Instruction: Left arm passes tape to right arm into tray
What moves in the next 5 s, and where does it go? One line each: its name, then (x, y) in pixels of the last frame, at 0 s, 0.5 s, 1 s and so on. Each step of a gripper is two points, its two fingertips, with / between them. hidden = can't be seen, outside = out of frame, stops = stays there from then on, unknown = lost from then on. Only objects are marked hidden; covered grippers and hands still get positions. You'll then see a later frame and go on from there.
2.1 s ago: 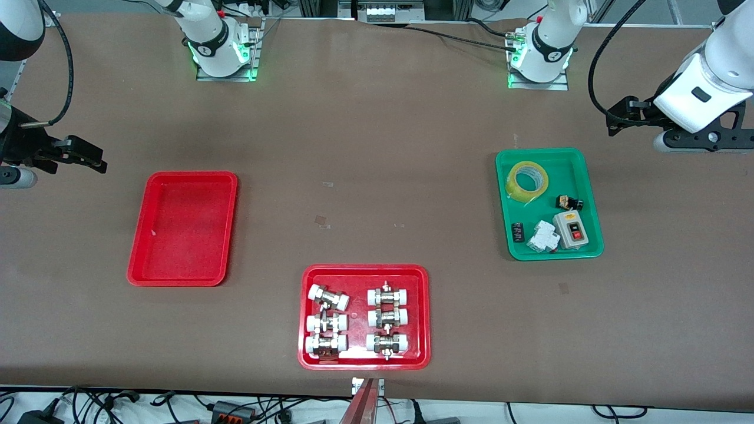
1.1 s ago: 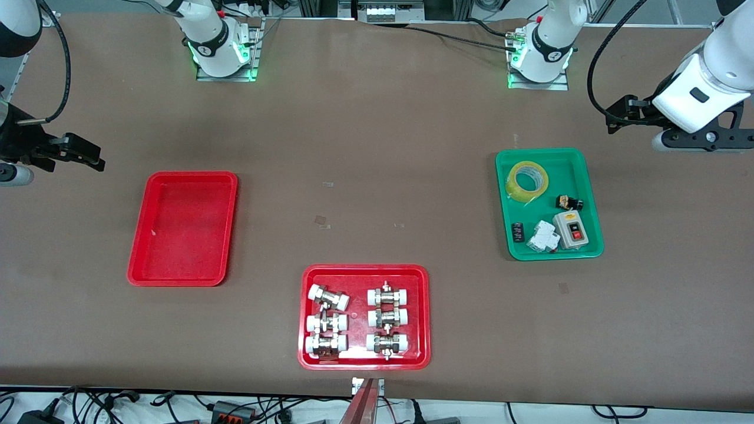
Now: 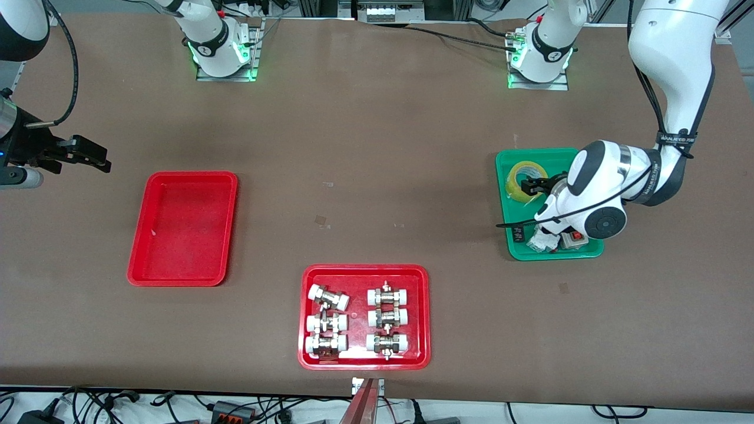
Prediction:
yellow tape roll: (527, 181) (527, 181) (527, 181) (534, 182) (536, 175) (509, 127) (395, 154) (333, 191) (310, 179) (311, 171) (316, 171)
robot's left gripper: (528, 179)/(561, 175) (539, 180)/(570, 176) (539, 178)/(563, 175) (549, 176)/(556, 176) (558, 177)/(566, 178) (531, 124)/(541, 127) (410, 149)/(418, 149) (338, 173)/(344, 167) (315, 161)/(321, 156) (324, 162)/(331, 161) (326, 160)/(333, 159)
robot's right gripper: (61, 169)/(107, 168) (61, 169)/(107, 168) (61, 169)/(107, 168) (62, 170)/(107, 169) (62, 170)/(107, 170) (62, 171)/(107, 170) (81, 178)/(123, 176) (161, 187)/(195, 180) (211, 193)/(233, 179) (249, 204)/(253, 183) (270, 206)/(270, 181)

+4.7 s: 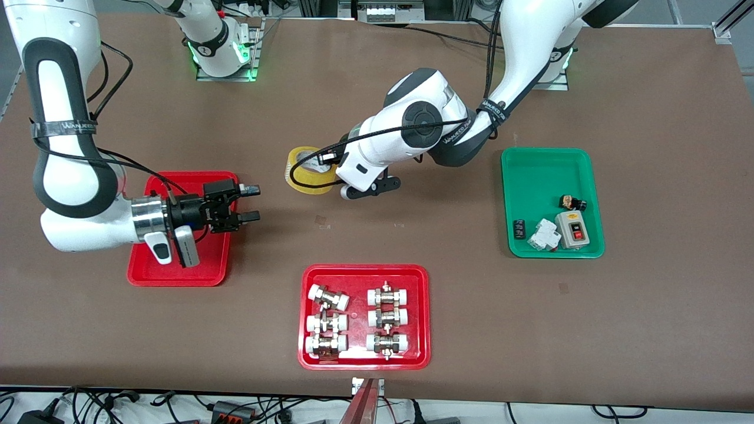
yellow tape roll: (312, 171) (320, 171) (329, 164) (330, 168) stops
robot's left gripper: (325, 160)/(332, 159) (335, 163)/(343, 162) (344, 157)/(352, 157) (343, 162)/(351, 162) stops
robot's right gripper: (259, 213)/(260, 190) (285, 197)/(284, 170) (300, 191)/(301, 164) (310, 193)/(314, 167) (311, 190)/(317, 166) (313, 187)/(321, 164) (313, 185)/(321, 164) (305, 182)/(316, 160) (310, 178)/(321, 157) stops

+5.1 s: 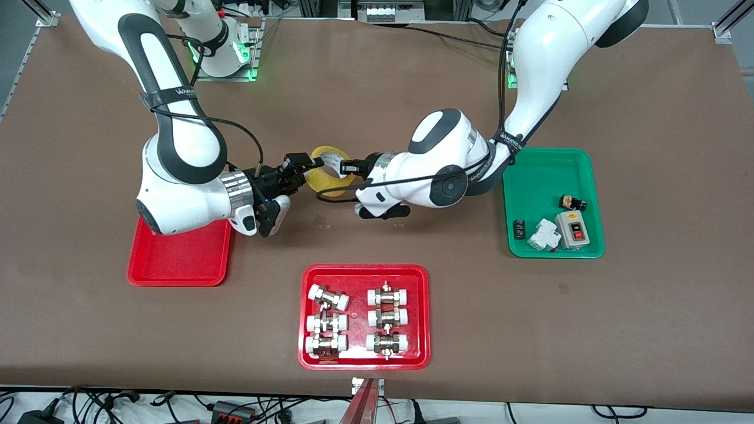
yellow tape roll: (330, 171) (328, 172) (304, 185) (253, 208) (218, 218) (193, 223) (190, 222) stops
robot's left gripper: (342, 164)/(354, 164) (365, 185)/(397, 188) (425, 175)/(459, 178) (509, 143)/(553, 146) (536, 136)/(583, 136) (526, 112)/(574, 111) (533, 112)/(581, 109) (567, 131)/(615, 129) (622, 131)/(669, 132) (612, 115)/(659, 116) (631, 118)/(679, 113)
robot's right gripper: (314, 174)/(321, 162) (314, 176)/(321, 163) (300, 183)/(308, 171) (209, 215)/(218, 209) (174, 216)/(180, 217) (181, 219)/(187, 218) (169, 214)/(184, 209) (167, 217)/(184, 211) (143, 226)/(167, 215) (117, 222)/(154, 219) (74, 208)/(119, 209)

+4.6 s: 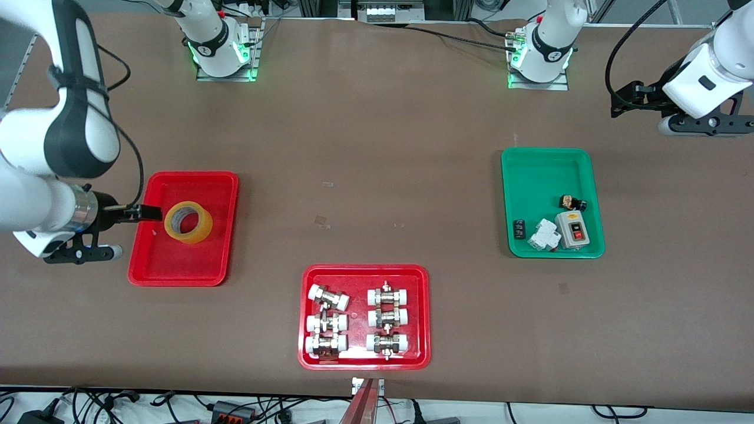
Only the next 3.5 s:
robot's left gripper: (613, 114)/(660, 115) (631, 118)/(679, 113) stops
robot's right gripper: (120, 218)/(158, 216) (64, 205)/(110, 207) (49, 206)/(96, 208) (60, 180)/(105, 182) (63, 168)/(107, 169) stops

